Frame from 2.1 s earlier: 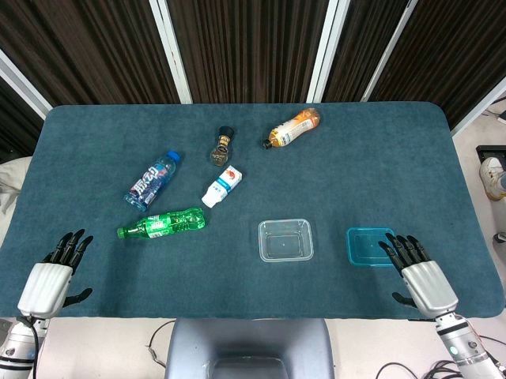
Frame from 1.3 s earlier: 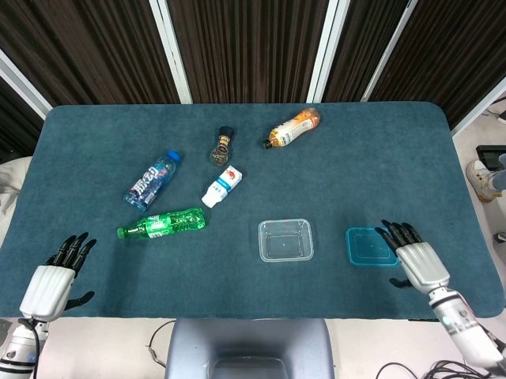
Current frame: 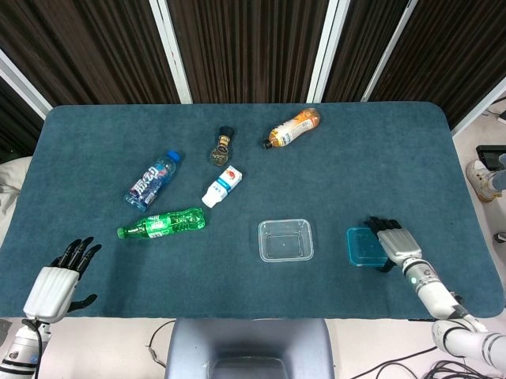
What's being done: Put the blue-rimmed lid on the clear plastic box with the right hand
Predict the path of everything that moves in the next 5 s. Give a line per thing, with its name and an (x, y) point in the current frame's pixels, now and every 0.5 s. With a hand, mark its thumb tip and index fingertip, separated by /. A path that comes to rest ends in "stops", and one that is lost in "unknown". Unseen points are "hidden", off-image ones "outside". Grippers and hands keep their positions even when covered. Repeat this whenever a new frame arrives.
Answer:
blue-rimmed lid: (372, 246) (370, 246) (360, 240) (319, 239) (290, 241) (285, 242) stops
right robot hand: (378, 269)/(364, 222) (376, 268)/(364, 223) (364, 264)/(355, 217) (326, 262)/(313, 215) (301, 263)/(285, 218) (294, 265)/(278, 216) (295, 264)/(277, 216) (291, 261)/(275, 220) (282, 253)/(267, 225) stops

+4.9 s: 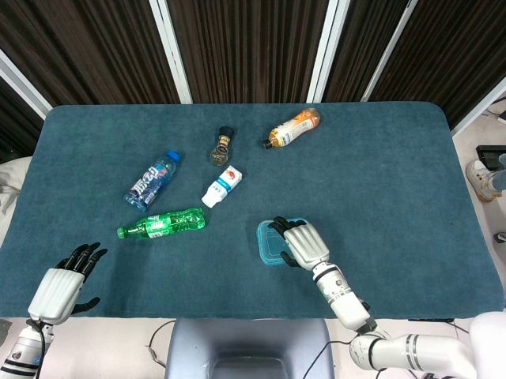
right robot hand: (281, 253)/(267, 226) (285, 249)/(272, 226) (288, 246)/(274, 225) (289, 242)/(276, 224) (289, 248)/(275, 227) (286, 254)/(271, 229) (274, 252)/(259, 226) (265, 252)/(249, 225) (264, 255)/(247, 224) (265, 254)/(249, 227) (268, 248)/(253, 227)

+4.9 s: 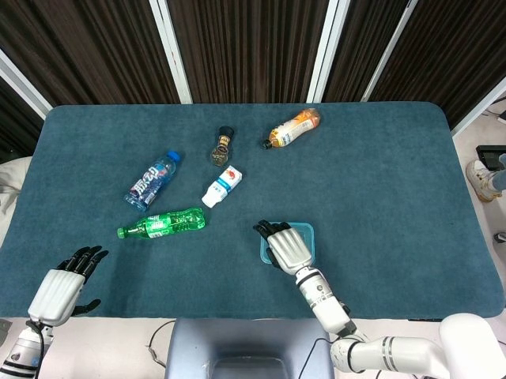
right robot hand: (267, 249)/(253, 227) (269, 246)/(255, 227) (273, 246)/(257, 227) (276, 252)/(260, 228) (278, 271)/(259, 238) (282, 281)/(261, 249) (282, 285)/(260, 253) (283, 285)/(261, 253) (284, 283)/(264, 251) (285, 283)/(264, 251) (289, 283)/(268, 250)

